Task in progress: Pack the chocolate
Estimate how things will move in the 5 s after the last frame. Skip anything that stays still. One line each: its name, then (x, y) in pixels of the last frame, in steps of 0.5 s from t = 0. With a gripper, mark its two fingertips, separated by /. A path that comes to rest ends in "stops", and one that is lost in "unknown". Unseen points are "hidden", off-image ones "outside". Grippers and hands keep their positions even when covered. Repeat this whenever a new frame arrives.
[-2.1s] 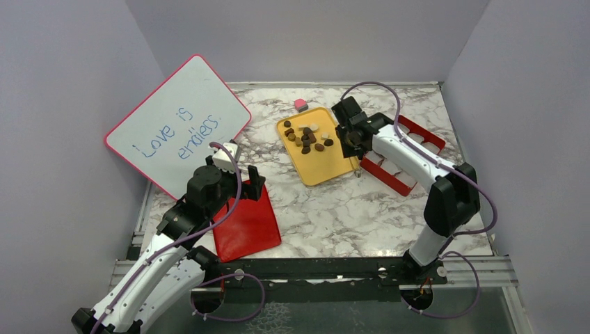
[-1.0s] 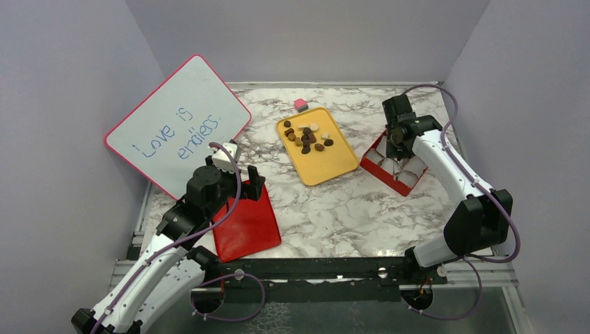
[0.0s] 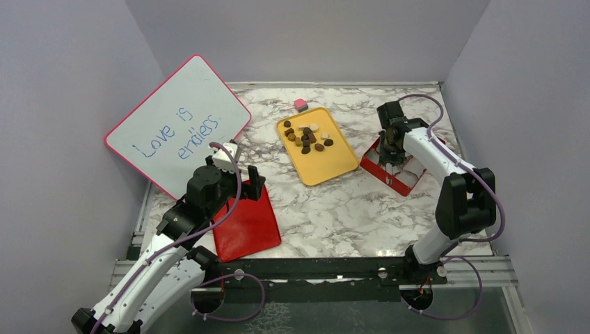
black-tipped tongs: (387, 161) (389, 160) (392, 153) (384, 146) (350, 157) (338, 166) (337, 162) (334, 158) (335, 158) (339, 159) (355, 157)
robot's right gripper: (386, 164)/(392, 164) (386, 164)/(394, 165) (390, 155)/(398, 156) (381, 148)/(389, 149) (347, 160)/(355, 158) (338, 169)/(346, 166) (336, 167)/(344, 163) (332, 162)/(339, 158) (334, 163)/(338, 160) (340, 160)/(344, 158) (354, 159)/(358, 158)

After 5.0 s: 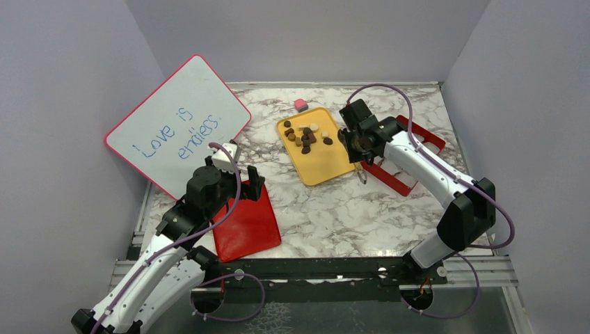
black-tipped tongs: (353, 157) (383, 159) (402, 167) (399, 169) (398, 169) (400, 165) (395, 149) (364, 148) (345, 150) stops
robot's right gripper: (352, 159)/(356, 158) (381, 156)/(386, 156) (402, 169)/(406, 169) (399, 170)/(405, 171) (398, 167)/(405, 168) (399, 166)/(407, 167) (391, 152)/(399, 153) (359, 150)/(366, 149) (342, 151)/(350, 148) (339, 151)/(347, 148) (337, 155)/(344, 152)

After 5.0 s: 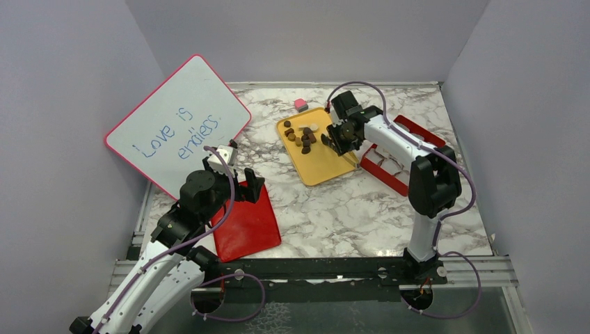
black-tipped tongs: (341, 151) (339, 155) (342, 162) (349, 166) (365, 167) (389, 166) (406, 171) (409, 175) (409, 175) (408, 167) (401, 156)
dark oval chocolate: (327, 140) (325, 141) (327, 146) (332, 148) hidden hidden hidden hidden hidden hidden (412, 166)
robot's right gripper: (338, 155)/(345, 151) (337, 160)/(342, 157) (342, 167)/(347, 164) (347, 168)/(352, 166) (360, 168)/(366, 167) (384, 166)/(390, 166) (406, 175)/(412, 175) (410, 178)/(417, 179) (407, 179)/(415, 180) (408, 172)/(417, 174) (401, 158)/(410, 160)

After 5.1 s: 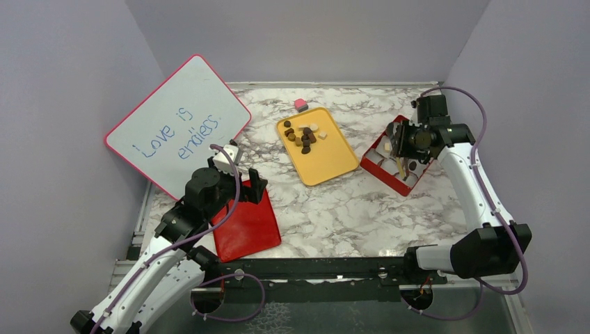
black-tipped tongs: (398, 152) (363, 157) (348, 152) (340, 144) (339, 145) (338, 146) (336, 146) (336, 148) (340, 150) (342, 154) (335, 161)
small white chocolate: (323, 135) (323, 135) (323, 135) (323, 135) hidden hidden hidden hidden hidden (313, 147) (313, 147)
robot's right gripper: (394, 154)/(403, 155) (360, 161)/(368, 160) (344, 154)/(352, 151) (339, 147)/(346, 144) (336, 149)/(344, 145) (337, 151)/(343, 148) (335, 150)/(340, 147) (336, 153)/(341, 150) (341, 155)/(346, 153) (343, 159)/(350, 156) (332, 167)/(339, 164)

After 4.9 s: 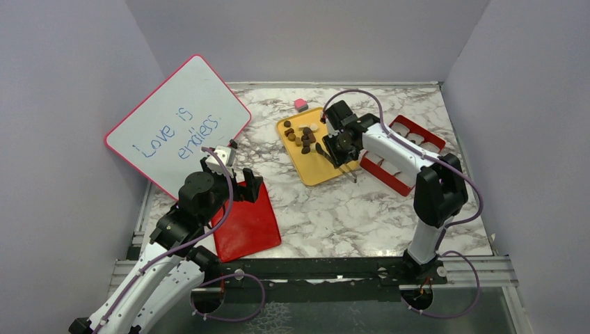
black-tipped tongs: (336, 161) (331, 161) (330, 160) (337, 161) (355, 154) (384, 151) (387, 158) (384, 160) (383, 160) (384, 158) (384, 148)
robot's left gripper: (235, 169)/(262, 177) (235, 169)/(262, 177) (235, 169)/(262, 177) (236, 170)/(263, 178) (243, 170)/(269, 177) (242, 157)/(270, 158) stops
robot's right gripper: (335, 166)/(343, 163) (329, 166)/(336, 162) (329, 164)/(333, 161) (338, 165)/(342, 164) (353, 156)/(358, 155) (383, 156)/(388, 156) (383, 164)/(387, 165) (378, 167)/(383, 168) (378, 165)/(385, 167) (378, 166)/(387, 169) (380, 148)/(389, 151)

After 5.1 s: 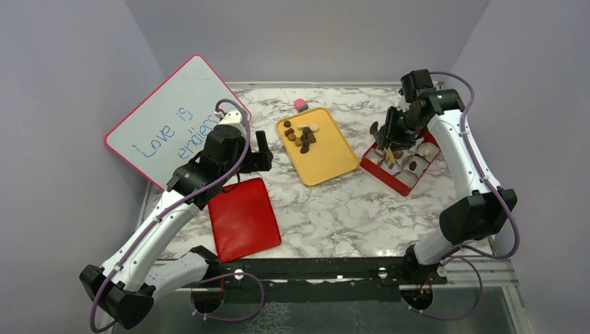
black-tipped tongs: (384, 146) (346, 148) (335, 150) (328, 154) (320, 154) (322, 152) (325, 152) (335, 151) (363, 162) (384, 169) (394, 177)
robot's right gripper: (379, 148)/(387, 150) (341, 152)/(349, 151) (333, 156)/(341, 153) (327, 160)/(334, 157) (320, 159)/(328, 155) (323, 156)/(328, 154) (326, 155)/(329, 153) (339, 157)/(343, 156) (370, 166)/(374, 166) (392, 171)/(396, 172) (392, 181)/(396, 182)

